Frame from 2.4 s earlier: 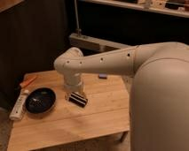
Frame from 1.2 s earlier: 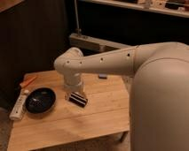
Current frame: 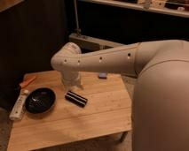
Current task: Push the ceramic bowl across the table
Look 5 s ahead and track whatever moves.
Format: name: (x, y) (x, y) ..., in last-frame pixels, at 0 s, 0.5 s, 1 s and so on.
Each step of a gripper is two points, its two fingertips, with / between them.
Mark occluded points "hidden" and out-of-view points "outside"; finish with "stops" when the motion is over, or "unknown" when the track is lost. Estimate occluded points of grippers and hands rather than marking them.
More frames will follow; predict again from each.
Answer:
robot's right gripper: (65, 91)/(83, 88) (49, 78)/(67, 71) (49, 77)/(67, 70) (45, 75)/(61, 67) (46, 75)/(61, 67) (46, 75)/(61, 67) (50, 67)/(66, 61) (41, 62)/(56, 55) (28, 65)/(43, 58) (25, 74)/(39, 66) (23, 78)/(37, 69)

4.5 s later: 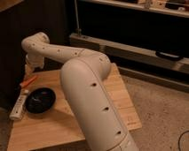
robot's right gripper: (25, 74)/(39, 66) (23, 78)/(37, 69) (24, 79)/(39, 70) (24, 78)/(39, 71) (25, 78)/(40, 71) (23, 82)/(38, 75) (23, 86)/(37, 78) (22, 88)/(37, 81) (27, 88)/(42, 82) (25, 89)/(40, 83) (24, 90)/(39, 83)

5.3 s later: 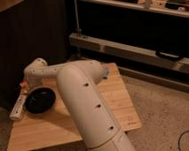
black ceramic bowl: (40, 101) (41, 101) (41, 102) (41, 103) (41, 104) (41, 104) (41, 105) (41, 107) (42, 112) (42, 116) (41, 121)
robot's right gripper: (24, 91)/(39, 84) (25, 92)/(40, 85) (26, 93)/(41, 86) (25, 94)/(40, 87) (25, 94)/(40, 87) (25, 95)/(40, 88) (25, 96)/(40, 89) (26, 98)/(41, 91) (25, 102)/(41, 94) (27, 106)/(43, 99) (24, 112)/(42, 104)

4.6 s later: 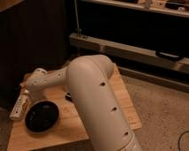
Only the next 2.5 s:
black ceramic bowl: (42, 117) (41, 122) (41, 126) (41, 129) (41, 132) (40, 134)
robot's right gripper: (27, 107)/(43, 100) (24, 112)/(41, 104) (22, 115)/(41, 107) (22, 117)/(40, 110) (20, 120)/(39, 112) (20, 121)/(39, 114)

